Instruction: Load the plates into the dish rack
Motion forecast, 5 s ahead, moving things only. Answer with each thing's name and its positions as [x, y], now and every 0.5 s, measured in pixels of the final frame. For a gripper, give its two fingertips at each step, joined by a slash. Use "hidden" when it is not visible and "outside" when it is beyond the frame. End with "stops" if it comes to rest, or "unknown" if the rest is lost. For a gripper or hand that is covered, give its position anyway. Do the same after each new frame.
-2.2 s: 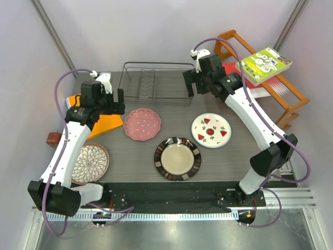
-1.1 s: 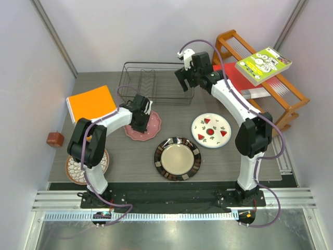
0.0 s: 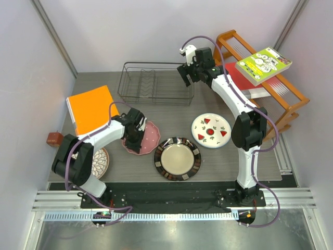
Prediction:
black wire dish rack: [157, 85] [157, 85] [158, 85] [160, 86] [163, 88] [163, 93] [164, 95] [165, 95] [166, 93] [169, 91] [170, 90]
robot's left gripper: [139, 152]/[139, 152] [129, 138]/[145, 140] [131, 98]/[132, 98] [132, 95]/[132, 94] [133, 98]/[133, 98] [127, 102]/[127, 102] [124, 110]/[124, 110] [123, 110]/[130, 108] [127, 106]/[131, 105] [127, 103]/[131, 102] [127, 103]/[131, 102]
robot's right gripper: [184, 81]/[198, 71] [186, 83]/[199, 73] [188, 75]/[199, 66] [193, 86]/[202, 77] [190, 100]/[197, 89] [172, 111]/[178, 99] [159, 100]/[166, 87] [186, 74]/[197, 63] [186, 81]/[195, 70] [194, 71]/[205, 62] [197, 67]/[208, 58]

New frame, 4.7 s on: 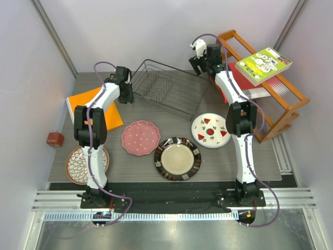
black wire dish rack: [170, 90] [169, 91] [167, 93] [163, 95] [170, 95] [174, 94] [175, 94] [173, 90] stops
robot's left gripper: [127, 103]/[131, 102] [128, 102]/[132, 102] [126, 95]/[130, 94] [127, 96]/[132, 95] [136, 90]/[143, 90] [139, 79]/[150, 80] [119, 77]/[132, 75] [102, 79]/[116, 75] [105, 92]/[120, 88] [121, 138]/[131, 132] [142, 157]/[149, 154]
robot's right gripper: [196, 68]/[207, 60] [196, 71]/[206, 61] [197, 80]/[207, 69] [191, 96]/[200, 85] [194, 98]/[204, 87] [184, 93]/[194, 83] [184, 91]/[194, 82] [182, 88]/[192, 78] [185, 86]/[196, 76] [181, 107]/[193, 97] [195, 140]/[207, 143]

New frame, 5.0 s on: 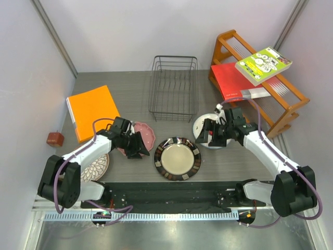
dark-rimmed cream plate: [177, 159] [177, 159] [180, 158] [178, 160] [176, 159] [176, 156] [178, 154] [179, 153] [178, 153] [181, 125] [186, 66]
robot's left gripper: [143, 157]/[149, 154] [150, 160]/[157, 157] [160, 158]/[160, 158] [160, 160]/[160, 160] [157, 160]/[157, 160] [157, 158]/[157, 158] [158, 156]/[158, 155] [158, 156]/[159, 156] [157, 155]/[157, 154] [151, 139]/[150, 143] [121, 106]/[137, 110]
robot's right gripper: [196, 142]/[208, 145] [198, 154]/[210, 160] [194, 155]/[203, 164] [190, 155]/[198, 164] [187, 160]/[194, 166] [189, 149]/[194, 155] [189, 149]/[194, 156] [187, 149]/[192, 156] [189, 152]/[190, 153] [194, 122]/[195, 122] [196, 60]/[197, 60]

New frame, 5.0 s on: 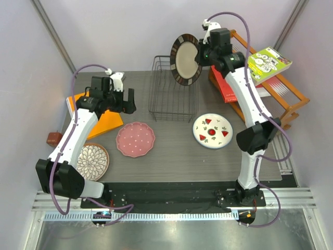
pink polka-dot plate: [135, 140] [135, 140] [135, 140] [135, 140] [135, 140] [135, 140] [137, 141] [158, 153] [161, 155] stops
dark-rimmed cream plate: [186, 60] [187, 64] [189, 66] [189, 71] stops
robot's left gripper: [118, 106]/[136, 108] [101, 108]/[121, 105] [100, 110]/[119, 106] [99, 112]/[119, 108] [104, 121]/[121, 117] [133, 135]/[133, 135] [149, 147]/[149, 147] [174, 157]/[175, 158] [143, 144]/[157, 145] [137, 159]/[148, 156] [144, 157]/[144, 156]
robot's right gripper: [196, 59]/[197, 59] [192, 58]/[193, 58] [196, 61]/[197, 61] [193, 68]/[194, 68] [190, 70]/[197, 70] [189, 75]/[202, 74] [183, 126]/[195, 122] [196, 139]/[208, 138] [187, 157]/[195, 158] [179, 157]/[187, 160] [173, 153]/[178, 158]

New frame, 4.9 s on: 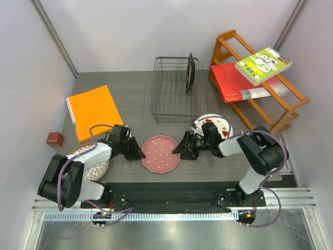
pink polka-dot plate: [161, 154] [162, 148] [164, 135] [164, 116] [169, 72] [179, 66] [180, 67] [182, 69] [184, 72] stops
robot's left gripper: [143, 157]/[145, 156] [147, 155]/[147, 155] [144, 156]/[152, 152] [121, 122]/[137, 122] [98, 123]/[117, 120] [98, 129]/[116, 123] [98, 130]/[115, 124] [99, 133]/[116, 127] [97, 134]/[115, 128] [91, 128]/[94, 128] [96, 164]/[96, 164]
robot's right gripper: [173, 153]/[179, 158] [170, 151]/[175, 156] [174, 151]/[176, 152] [174, 120]/[177, 120] [179, 59]/[183, 59] [182, 65]/[186, 64] [182, 67]/[186, 66] [185, 68]/[188, 68] [182, 74]/[187, 73] [169, 71]/[181, 69] [150, 113]/[163, 101]

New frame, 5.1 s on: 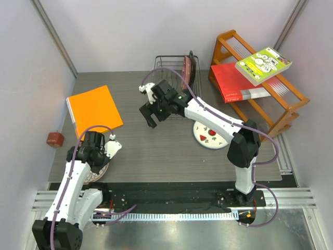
brown-rimmed flower-pattern plate: [87, 164] [87, 164] [90, 162] [91, 161] [91, 161] [98, 159] [116, 157] [139, 154] [146, 154] stops
robot's left gripper: [98, 168]/[98, 169] [100, 166]/[100, 166] [108, 152]/[108, 152] [106, 151]/[106, 151] [100, 156]/[100, 156] [114, 155]/[114, 155] [140, 153]/[140, 153] [160, 150]/[161, 157] [127, 146]/[142, 145] [128, 151]/[138, 145] [123, 142]/[133, 137]
robot's right gripper: [150, 125]/[162, 113] [152, 144]/[165, 135] [160, 137]/[173, 131] [168, 132]/[182, 127] [168, 130]/[183, 124] [171, 134]/[186, 128] [180, 134]/[195, 129] [190, 133]/[205, 129] [174, 148]/[185, 148] [163, 149]/[173, 151] [159, 146]/[168, 149]

